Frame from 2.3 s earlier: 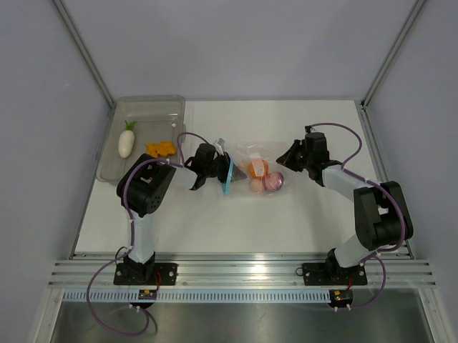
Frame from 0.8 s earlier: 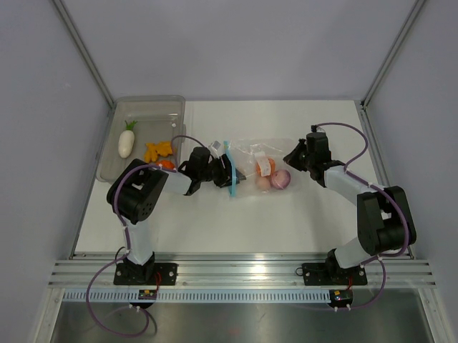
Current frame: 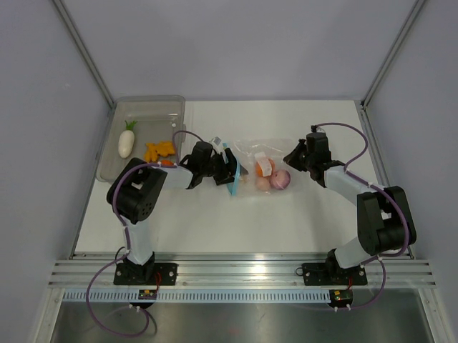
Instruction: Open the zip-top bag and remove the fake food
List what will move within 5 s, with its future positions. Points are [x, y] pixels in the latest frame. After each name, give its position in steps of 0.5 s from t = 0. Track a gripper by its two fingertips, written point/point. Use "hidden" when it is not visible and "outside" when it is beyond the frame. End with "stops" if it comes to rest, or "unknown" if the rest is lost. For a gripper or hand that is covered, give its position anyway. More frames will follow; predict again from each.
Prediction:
small beige garlic bulb: [243, 179] [244, 181] [245, 182] [244, 182] [239, 182] [220, 176] [199, 166] [174, 154] [152, 145] [157, 160] hidden
robot's left gripper: [236, 179]/[247, 172] [236, 175]/[248, 168] [239, 178]/[251, 172] [239, 179]/[248, 175] [238, 179]/[245, 176] [222, 174]/[229, 171] [196, 164]/[202, 160] [166, 154]/[171, 148] [143, 150]/[149, 138] [138, 159]/[149, 139] [175, 164]/[188, 151]

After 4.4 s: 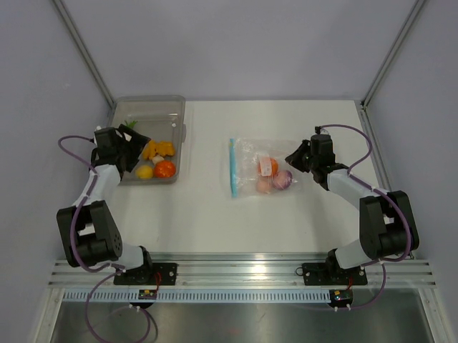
robot's left gripper: [138, 159]/[148, 139] [171, 162]/[184, 148] [195, 171]/[210, 163] [210, 177]/[219, 173] [224, 176]/[224, 176] [234, 177]/[234, 177] [243, 183]/[244, 182] [249, 186]/[254, 181] [253, 186]/[259, 181] [255, 188]/[263, 183] [256, 189]/[267, 184]
robot's right gripper: [287, 159]/[287, 159] [280, 155]/[293, 162] [280, 156]/[295, 164] [284, 163]/[284, 163] [283, 162]/[283, 162] [284, 161]/[284, 161] [284, 161]/[284, 161] [284, 161]/[284, 161] [283, 165]/[283, 165] [281, 165]/[281, 165] [277, 166]/[277, 166]

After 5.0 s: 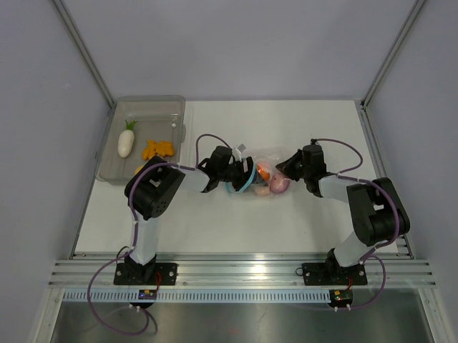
clear zip-top bag with blue seal: [260, 173] [260, 173] [261, 173] [267, 171] [273, 167] stops
pinkish egg: [262, 189] [262, 190] [262, 190] [256, 187] [233, 176] [209, 163] [171, 157] [154, 161] [153, 157] [151, 164] [152, 164]
toy orange: [262, 171] [261, 171] [262, 171] [266, 171] [274, 168] stops
purple onion: [280, 183] [279, 184] [281, 183] [288, 182] stops
robot's left gripper: [257, 189]/[267, 184] [258, 189]/[266, 186] [259, 189]/[266, 187] [252, 186]/[259, 184] [234, 177]/[241, 174] [204, 159]/[211, 154] [167, 159]/[171, 152] [149, 167]/[150, 158] [141, 171]/[145, 153] [138, 174]/[143, 156] [136, 168]/[144, 154]
robot's right gripper: [277, 166]/[277, 166] [276, 167]/[276, 167] [279, 167]/[279, 167] [293, 163]/[293, 163] [297, 162]/[297, 162] [296, 162]/[296, 162] stops

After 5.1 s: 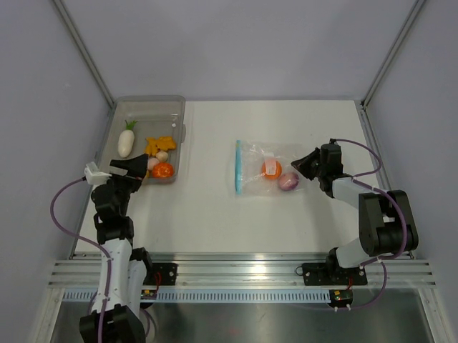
clear zip-top bag with blue seal: [271, 168] [270, 168] [270, 168] [270, 168] [266, 170] [262, 172] [256, 171] [253, 169] [253, 169] [249, 169] [246, 171]
toy orange: [271, 169] [270, 169] [270, 169] [270, 170] [267, 171] [263, 173] [253, 178] [250, 177] [253, 174] [250, 171] [244, 176]
purple onion: [288, 182] [288, 181] [287, 180] [287, 181] [284, 182] [281, 182] [275, 183] [271, 182] [271, 181] [266, 181] [262, 184]
robot's left gripper: [138, 169]/[146, 155] [166, 166]/[179, 156] [196, 169]/[210, 162] [213, 171]/[223, 167] [229, 175]/[233, 173] [238, 175]/[243, 172] [239, 177]/[247, 172] [239, 179]/[251, 172] [242, 177]/[257, 172] [239, 178]/[254, 172] [238, 178]/[254, 172]
robot's right gripper: [293, 163]/[293, 163] [292, 163]/[292, 163] [292, 162]/[292, 162] [291, 163]/[291, 163] [290, 163]/[290, 163] [283, 165]/[283, 165] [276, 164]/[276, 164] [274, 165]/[274, 165] [272, 167]/[272, 167] [265, 166]/[265, 166] [259, 168]/[259, 168]

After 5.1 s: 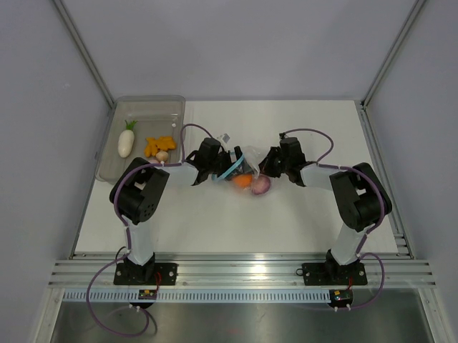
clear zip-top bag with blue seal: [245, 171] [245, 171] [253, 170] [257, 168] [258, 167] [258, 168] [257, 169] [256, 170] stops
toy orange: [243, 178] [244, 177] [239, 175] [227, 167] [206, 158] [174, 160] [159, 159] [150, 157] [127, 153] [121, 160] [119, 169]
purple onion: [260, 184] [261, 185] [270, 182] [274, 180] [274, 180] [274, 180] stops
robot's left gripper: [237, 178]/[253, 172] [240, 178]/[253, 173] [236, 177]/[248, 171] [224, 168]/[236, 161] [201, 159]/[215, 153] [167, 162]/[176, 150] [147, 164]/[154, 149] [140, 171]/[145, 152] [138, 170]/[145, 149] [156, 157]/[168, 141] [187, 166]/[196, 160]
robot's right gripper: [255, 169]/[255, 169] [256, 170]/[256, 170] [272, 164]/[272, 164] [279, 163]/[279, 163] [279, 163]/[279, 163] [278, 162]/[278, 162] [277, 162]/[277, 162] [275, 163]/[275, 163] stops

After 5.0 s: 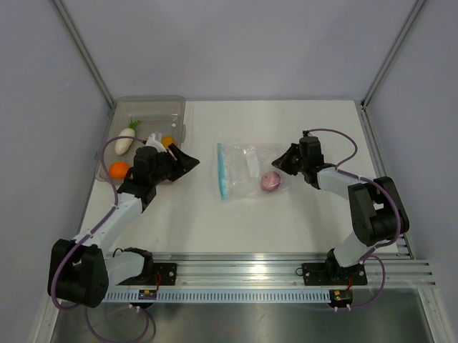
robot's left gripper: [190, 167]/[198, 161] [212, 172]/[212, 172] [221, 179]/[221, 179] [231, 182]/[231, 182] [248, 182]/[248, 182] [250, 182]/[251, 182] [251, 185]/[252, 184] [247, 189]/[249, 187] [246, 186]/[247, 185] stops
robot's right gripper: [273, 163]/[273, 163] [273, 163]/[273, 163] [273, 162]/[273, 162] [273, 163]/[273, 163] [273, 162]/[273, 162] [273, 164]/[273, 164] [273, 163]/[273, 163] [280, 163]/[280, 163] [278, 160]/[293, 167] [283, 171]/[298, 176] [284, 177]/[289, 179]

